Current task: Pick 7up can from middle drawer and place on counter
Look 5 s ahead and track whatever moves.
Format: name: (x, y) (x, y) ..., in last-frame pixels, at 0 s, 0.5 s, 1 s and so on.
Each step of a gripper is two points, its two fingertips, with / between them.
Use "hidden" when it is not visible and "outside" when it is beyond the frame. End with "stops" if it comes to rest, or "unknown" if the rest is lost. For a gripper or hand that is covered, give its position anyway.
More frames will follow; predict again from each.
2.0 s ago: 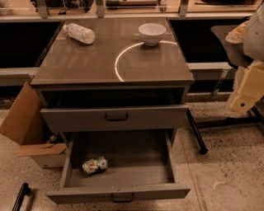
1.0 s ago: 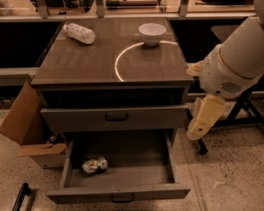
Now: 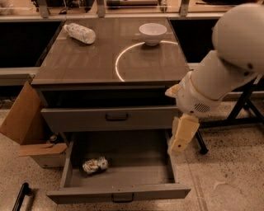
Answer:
robot gripper with yellow fingers: (171, 152)/(166, 94) (152, 169)/(149, 114) (134, 185)/(132, 134) (127, 184)/(127, 136) (121, 183)/(123, 137) (115, 181)/(117, 138) (110, 179)/(109, 136) (105, 180)/(102, 137) (100, 180)/(95, 139) (97, 180)/(91, 140) (98, 181)/(90, 141)

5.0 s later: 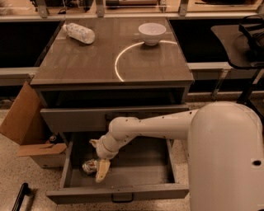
crumpled 7up can: (95, 165) (95, 165) (95, 165) (95, 165) (95, 165) (95, 166) (95, 169) (97, 169) (103, 166) (111, 163) (117, 161)
robot gripper with yellow fingers: (98, 181)/(90, 141) (97, 182)/(88, 143) (96, 181)/(87, 144) (96, 182)/(87, 146) (97, 184)/(87, 149) (95, 182)/(88, 156) (93, 178)/(90, 162) (97, 178)/(92, 162) (104, 176)/(99, 158) (111, 173)/(107, 153) (117, 172)/(113, 151)

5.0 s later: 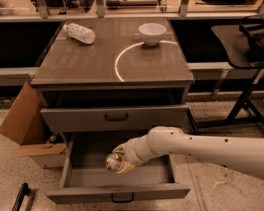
crumpled 7up can: (117, 161) (123, 148) (132, 126) (142, 105) (149, 90) (154, 73) (156, 54) (144, 53) (132, 52) (128, 53) (127, 53)
robot gripper with yellow fingers: (117, 172)/(113, 151) (123, 160)/(119, 138) (132, 140)/(127, 115) (141, 120)/(135, 94) (146, 104)/(142, 78) (150, 86)/(147, 60) (151, 64)/(150, 40) (138, 62)/(138, 40) (126, 60)/(126, 40) (122, 60)/(122, 41) (121, 60)/(122, 42)

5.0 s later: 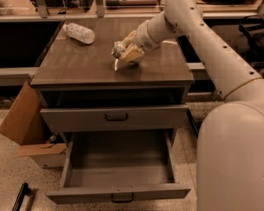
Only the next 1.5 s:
robot gripper with yellow fingers: (121, 60)/(122, 42) (127, 62)/(130, 34) (132, 64)/(137, 27) (136, 66)/(142, 22)

